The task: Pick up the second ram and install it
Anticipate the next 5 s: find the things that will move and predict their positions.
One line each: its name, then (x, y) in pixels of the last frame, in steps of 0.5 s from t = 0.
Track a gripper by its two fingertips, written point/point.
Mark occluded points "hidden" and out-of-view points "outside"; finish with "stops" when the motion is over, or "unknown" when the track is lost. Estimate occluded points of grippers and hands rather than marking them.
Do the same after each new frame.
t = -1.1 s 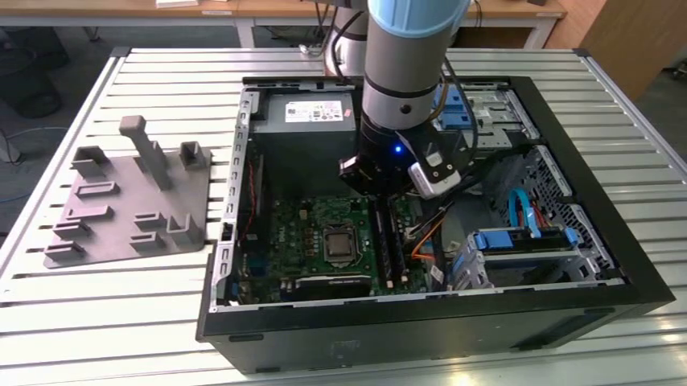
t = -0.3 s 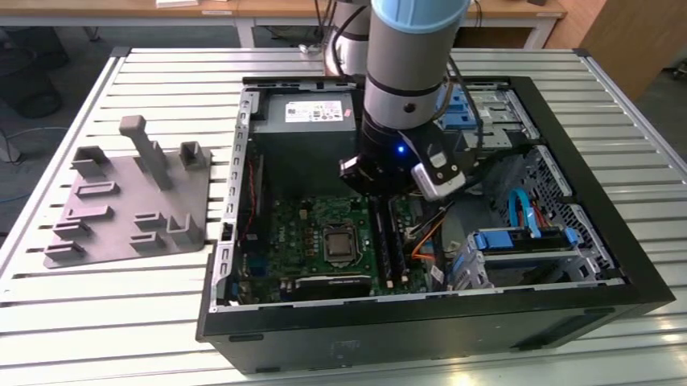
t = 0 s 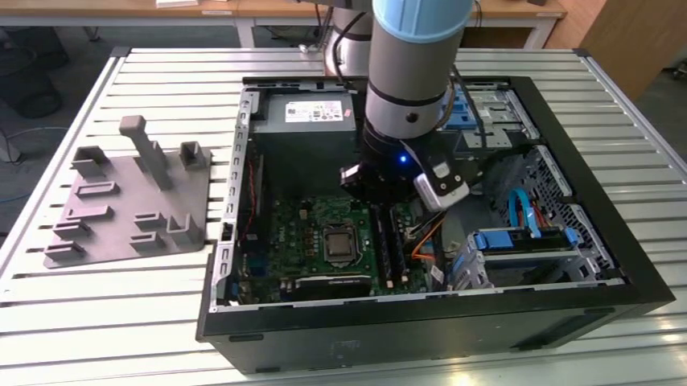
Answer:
gripper: (384, 218)/(384, 218) (386, 232)/(386, 232) (388, 245)/(388, 245) (390, 259)/(390, 259) (392, 272)/(392, 272) (393, 277)/(392, 277) (394, 274)/(394, 274) (395, 267)/(395, 267) (392, 252)/(392, 252) (389, 237)/(389, 237) (387, 224)/(386, 224)

